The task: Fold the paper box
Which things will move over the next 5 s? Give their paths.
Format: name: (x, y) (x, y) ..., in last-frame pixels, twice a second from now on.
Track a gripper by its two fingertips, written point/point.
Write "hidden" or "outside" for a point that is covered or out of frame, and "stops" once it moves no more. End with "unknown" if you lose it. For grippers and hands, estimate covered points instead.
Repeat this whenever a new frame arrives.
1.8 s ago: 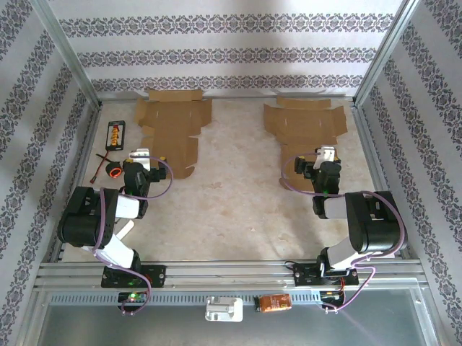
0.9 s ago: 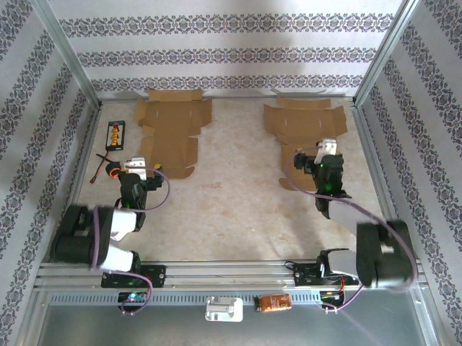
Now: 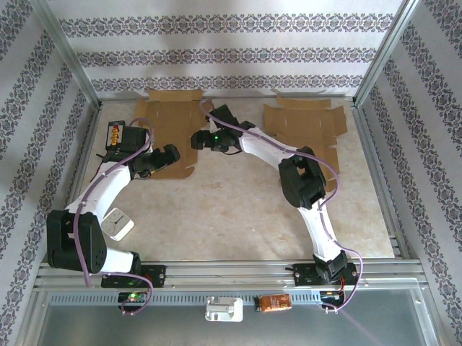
brown cardboard box blank: (172, 132) (171, 132) (170, 132) (186, 145) (202, 158) (212, 162) (218, 161) (224, 160) (228, 159) (230, 159) (232, 159)
robot's left gripper: (156, 168)/(176, 157) (153, 167)/(174, 156) (153, 167)/(174, 156) (146, 166)/(165, 152) (144, 161)/(161, 146) (162, 152)/(174, 145) (173, 149)/(174, 149) (194, 134)/(194, 134) (196, 130)/(196, 130) stops
robot's right gripper: (195, 145)/(210, 146) (184, 153)/(199, 154) (186, 152)/(202, 155) (190, 151)/(190, 151) (227, 165)/(227, 165) (238, 184)/(238, 184) (234, 175)/(245, 176) (232, 140)/(242, 122) (234, 135)/(240, 115) (238, 123)/(246, 101) (239, 125)/(240, 120)

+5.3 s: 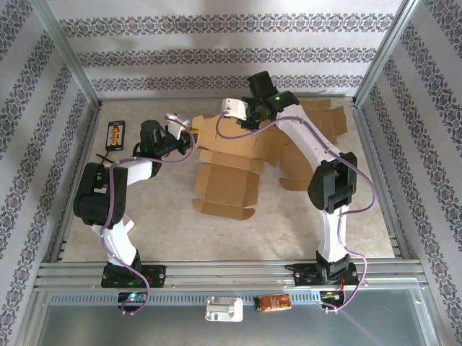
brown cardboard box blank: (233, 160) (242, 156) (238, 159) (239, 160) (239, 160) (240, 161) (243, 156) (248, 151) (249, 148) (251, 146) (252, 145)
robot's left gripper: (194, 128)/(199, 132) (178, 122)/(188, 120) (211, 140)/(216, 131) (203, 125)/(211, 114) (213, 126)/(220, 119) (217, 129)/(223, 124) (220, 134)/(225, 130) (221, 134)/(225, 131) (224, 129)/(228, 126) (228, 130)/(231, 126) (224, 124)/(231, 119)
robot's right gripper: (238, 120)/(238, 120) (237, 123)/(237, 123) (236, 127)/(236, 127) (237, 127)/(237, 127) (237, 128)/(237, 126) (236, 131)/(236, 128) (230, 144)/(234, 126) (239, 106)/(253, 93) (236, 131)/(247, 125) (241, 129)/(253, 125) (248, 126)/(259, 124)

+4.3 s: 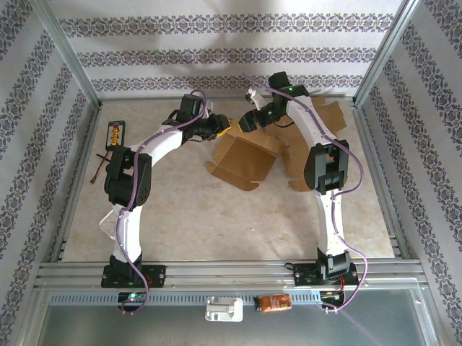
brown cardboard box blank: (250, 147) (252, 146) (253, 144) (254, 143) (254, 143) (255, 145) (257, 148) (252, 157) (241, 160) (238, 163) (238, 163)
brown cardboard box blank: (309, 141) (309, 141) (309, 141) (310, 141) (310, 141) (309, 141) (308, 142) (304, 147) stops
robot's left gripper: (226, 130)/(230, 127) (228, 127)/(233, 122) (210, 108)/(220, 108) (222, 120)/(231, 123) (234, 116)/(234, 116) (233, 118)/(233, 118) (231, 121)/(231, 121) (228, 135)/(228, 135) (232, 143)/(236, 142) (212, 129)/(220, 132) (229, 138)/(231, 147)
robot's right gripper: (240, 129)/(250, 125) (246, 127)/(257, 124) (253, 119)/(263, 118) (256, 116)/(264, 118) (256, 115)/(263, 117) (258, 113)/(267, 116) (257, 115)/(267, 118) (249, 124)/(258, 126) (248, 132)/(257, 133) stops

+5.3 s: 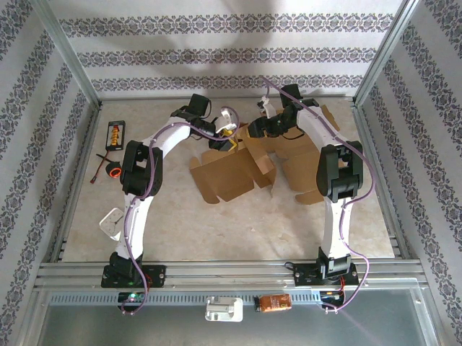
brown cardboard box blank: (238, 164) (238, 164) (236, 163) (233, 162) (232, 161) (238, 162) (242, 163) (243, 164) (257, 162) (261, 160) (259, 164)
robot's left gripper: (234, 136)/(235, 146) (224, 130)/(226, 141) (238, 129)/(239, 138) (241, 132)/(242, 141) (246, 138)/(246, 143) (245, 144)/(245, 146) (241, 145)/(241, 146) (232, 135)/(234, 137) (223, 131)/(227, 135) (215, 131)/(218, 137) (221, 128)/(223, 136)
robot's right gripper: (248, 135)/(256, 135) (248, 136)/(256, 136) (248, 136)/(256, 136) (247, 137)/(256, 138) (248, 139)/(262, 142) (255, 139)/(275, 143) (259, 147)/(277, 149) (274, 146)/(281, 144) (276, 126)/(276, 126) (259, 130)/(260, 130) (258, 126)/(258, 126)

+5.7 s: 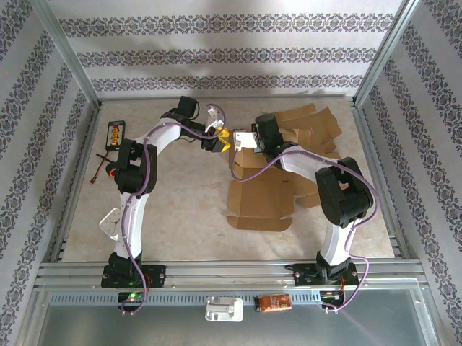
brown cardboard box blank: (263, 174) (258, 170) (258, 166) (259, 165) (260, 164) (260, 164) (260, 164) (260, 164) (262, 164) (265, 165) (265, 161)
robot's left gripper: (229, 136)/(229, 146) (213, 136)/(218, 145) (212, 119)/(212, 126) (212, 104)/(209, 111) (227, 105)/(225, 98) (209, 101)/(226, 98) (187, 126)/(205, 134) (206, 126)/(212, 137) (224, 137)/(224, 147) (233, 143)/(233, 151) (238, 145)/(243, 151)
robot's right gripper: (255, 131)/(255, 131) (251, 126)/(251, 126) (250, 124)/(250, 124) (249, 123)/(249, 123) (250, 125)/(250, 125) stops

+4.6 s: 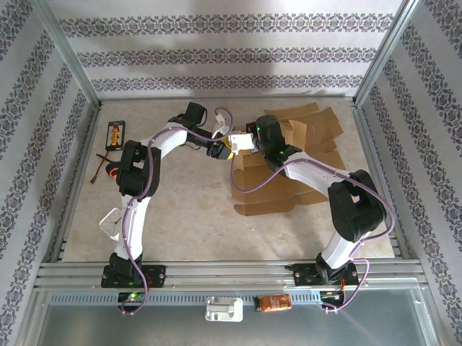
brown cardboard box blank: (266, 165) (265, 160) (266, 154) (261, 158) (258, 160) (255, 160) (249, 164) stops
robot's left gripper: (234, 146)/(235, 154) (239, 145)/(244, 150) (240, 140)/(247, 144) (241, 137)/(248, 144) (239, 133)/(244, 138) (243, 131)/(247, 134) (244, 132)/(245, 132) (250, 138)/(250, 138) (249, 138)/(252, 142) (249, 138)/(251, 140) (247, 137)/(247, 137)
robot's right gripper: (248, 127)/(248, 127) (251, 127)/(251, 127) (256, 127)/(256, 127) (255, 124)/(255, 123) (253, 126)/(253, 125) (255, 127)/(255, 126) (247, 143)/(260, 122) (260, 115)/(276, 114) (255, 138)/(265, 139) (255, 139)/(265, 140) (257, 134)/(272, 136)

